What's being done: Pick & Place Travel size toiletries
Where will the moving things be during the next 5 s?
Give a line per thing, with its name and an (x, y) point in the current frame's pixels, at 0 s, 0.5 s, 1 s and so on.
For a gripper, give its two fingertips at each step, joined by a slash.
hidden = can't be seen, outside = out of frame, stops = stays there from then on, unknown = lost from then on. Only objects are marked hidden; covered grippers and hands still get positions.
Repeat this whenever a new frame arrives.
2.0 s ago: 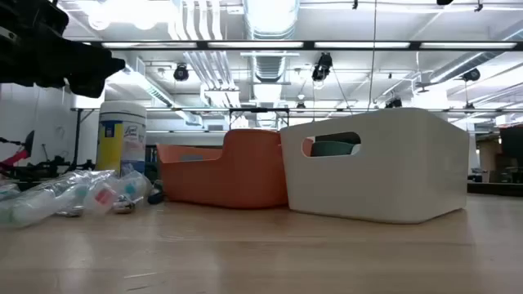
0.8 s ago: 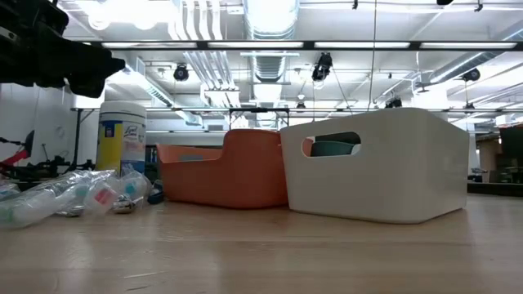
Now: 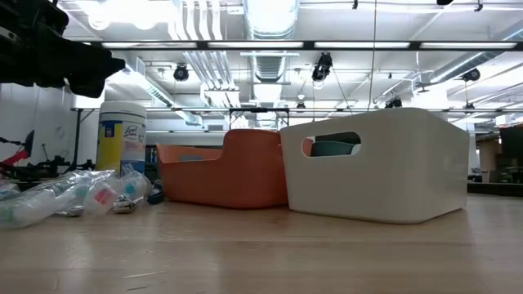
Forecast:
black robot gripper: (112, 54)/(126, 64) (112, 54)/(126, 64) (112, 54)/(126, 64) (112, 54)/(126, 64) (113, 46)/(126, 61) (115, 41)/(127, 60) (120, 52)/(130, 67) (124, 68)/(131, 74) (107, 118)/(124, 118) (93, 158)/(118, 155) (83, 170)/(113, 166)

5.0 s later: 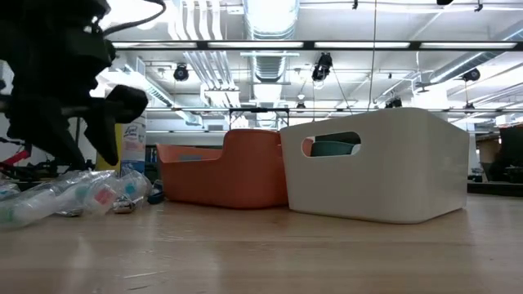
green toothbrush in clear wrapper: (51, 200) (47, 202) (80, 197) (128, 190) (148, 150) (166, 99) (201, 82) (208, 107) (190, 129) hidden hidden
blue toothbrush in clear wrapper: (129, 187) (129, 187) (132, 186) (141, 185) stops
red toothbrush in clear wrapper: (101, 196) (99, 198) (110, 195) (141, 194) stops
black robot gripper: (85, 169)/(114, 164) (54, 188)/(100, 185) (69, 189)/(96, 187) (89, 188)/(102, 183) (104, 153)/(115, 148) (125, 114)/(135, 110) (170, 97)/(176, 93) (179, 116)/(184, 113) (185, 140)/(189, 137) stops

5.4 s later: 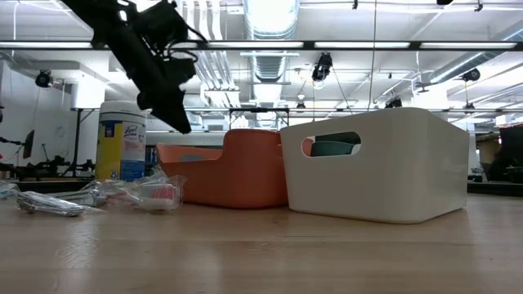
black robot gripper: (185, 134)/(191, 131) (171, 118)/(176, 114) (121, 128)/(134, 129) (113, 171)/(129, 167) (125, 170)/(145, 163) (119, 175)/(148, 163) (119, 180)/(150, 170) (121, 180)/(151, 169) (124, 182)/(151, 171) (128, 188)/(150, 175) (118, 193)/(142, 182)

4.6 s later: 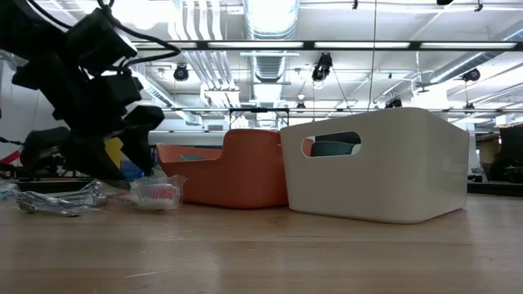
blue toothbrush in clear wrapper: (141, 185) (133, 187) (126, 188) (131, 185) (138, 146) (155, 85) (179, 60) (196, 69) (196, 96) hidden hidden
red toothbrush in clear wrapper: (141, 194) (136, 196) (125, 198) stops
black robot gripper: (128, 189)/(150, 176) (116, 194)/(139, 183) (111, 195)/(126, 188) (110, 192)/(120, 187) (118, 156)/(126, 152) (137, 103)/(145, 100) (164, 79)/(170, 75) (184, 81)/(189, 77) (191, 103)/(196, 99) (188, 99)/(193, 91) (184, 95)/(191, 84)

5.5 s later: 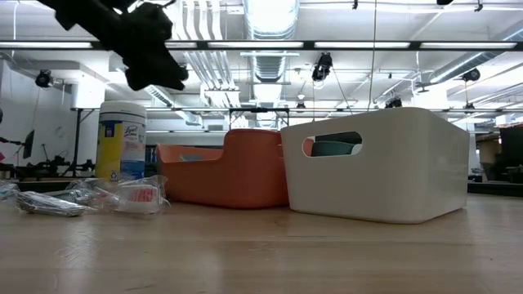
red toothbrush in clear wrapper: (124, 196) (124, 196) (124, 196) (124, 196) (126, 197) (119, 201) (121, 157) (122, 112) (133, 76) (159, 69) (186, 74)
black robot gripper: (181, 91)/(188, 77) (152, 89)/(158, 84) (114, 148)/(134, 148) (86, 183)/(110, 182) (77, 207)/(96, 197) (64, 209)/(82, 203) (67, 169)/(84, 163) (70, 129)/(85, 124) (83, 96)/(96, 91) (118, 88)/(128, 84) (155, 86)/(162, 82)

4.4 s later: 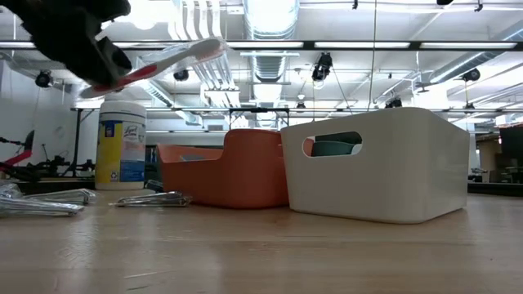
red toothbrush in clear wrapper: (153, 69) (185, 73) (190, 77) (195, 82) (195, 94) (195, 113) (192, 131) (187, 148) (185, 155) stops
black robot gripper: (109, 89)/(119, 84) (154, 86)/(161, 82) (161, 89)/(168, 85) (169, 92)/(175, 88) (172, 103)/(177, 100) (175, 121)/(180, 118) (179, 129)/(185, 126) (183, 131)/(191, 127) (175, 125)/(183, 120) (158, 112)/(164, 108) (141, 99)/(146, 96)

